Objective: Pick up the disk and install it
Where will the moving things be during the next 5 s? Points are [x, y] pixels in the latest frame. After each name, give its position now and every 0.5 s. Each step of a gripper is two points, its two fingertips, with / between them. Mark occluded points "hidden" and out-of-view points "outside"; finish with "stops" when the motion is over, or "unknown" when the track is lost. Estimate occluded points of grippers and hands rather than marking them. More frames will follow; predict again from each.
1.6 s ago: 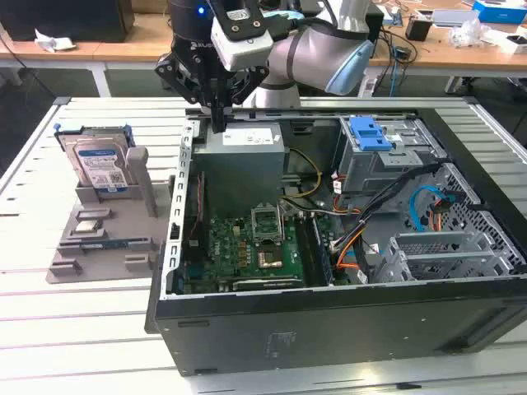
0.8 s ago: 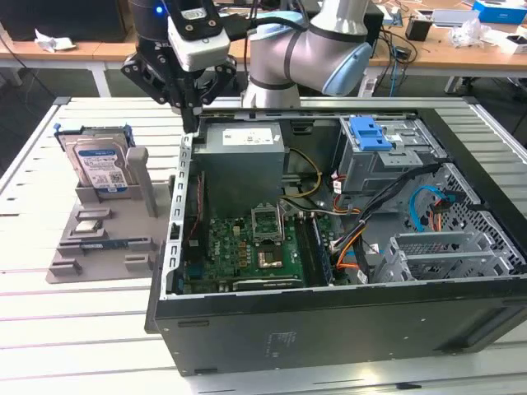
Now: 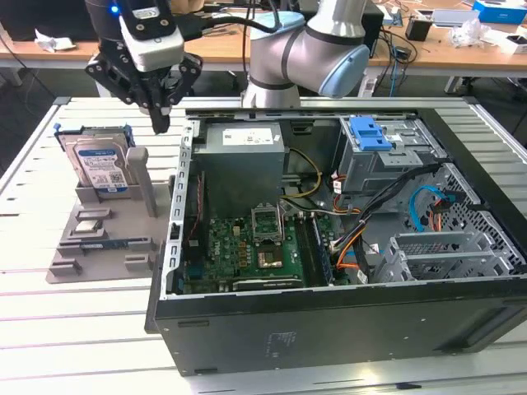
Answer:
gripper: [171, 130]/[170, 130] [153, 130]/[153, 130] [138, 130]/[138, 130] [121, 130]/[121, 130] [103, 129]/[103, 129] [87, 128]/[86, 128] [76, 126]/[76, 126] [70, 122]/[69, 122] [63, 120]/[62, 120] [58, 120]/[58, 120] [58, 120]/[58, 120]

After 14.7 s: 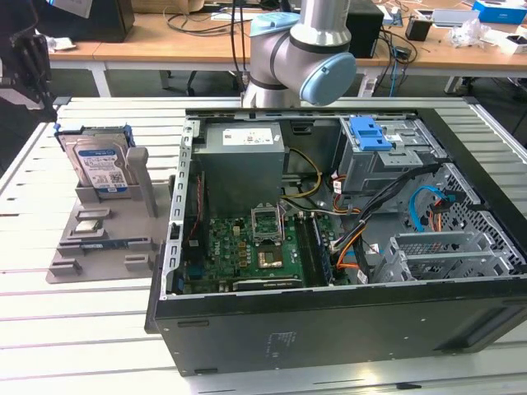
gripper: [49, 121]/[49, 121] [49, 121]/[49, 121] [49, 121]/[49, 121] [50, 121]/[49, 121] [50, 121]/[49, 121] [52, 117]/[47, 126] [54, 112]/[44, 129] [54, 109]/[42, 130] [55, 109]/[43, 130] [57, 107]/[46, 128] [59, 106]/[48, 127]

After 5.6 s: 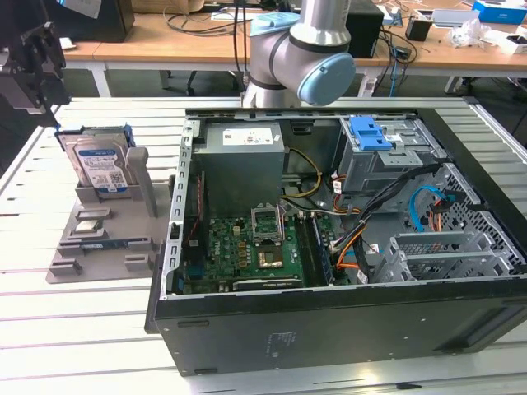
gripper: [62, 105]/[51, 126] [65, 105]/[54, 126] [67, 103]/[57, 123] [71, 100]/[61, 120] [74, 106]/[65, 126] [77, 113]/[68, 133] [79, 119]/[71, 139] [82, 124]/[75, 144] [83, 127]/[76, 147] [85, 129]/[77, 149] [85, 131]/[78, 151]

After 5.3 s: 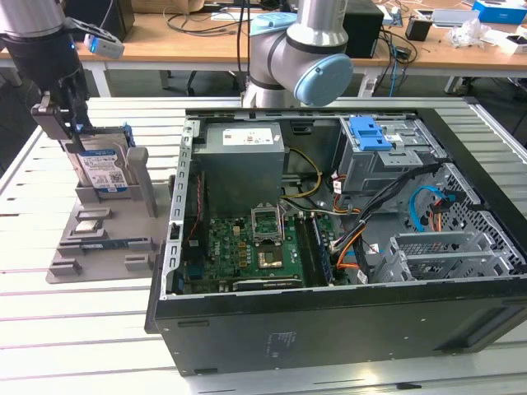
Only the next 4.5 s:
gripper: [86, 132]/[78, 152] [87, 135]/[79, 155] [87, 136]/[80, 156] [88, 139]/[81, 159] [89, 138]/[82, 157] [90, 139]/[83, 159] [90, 139]/[84, 159] [90, 139]/[84, 158] [90, 144]/[86, 156] [90, 145]/[86, 155]

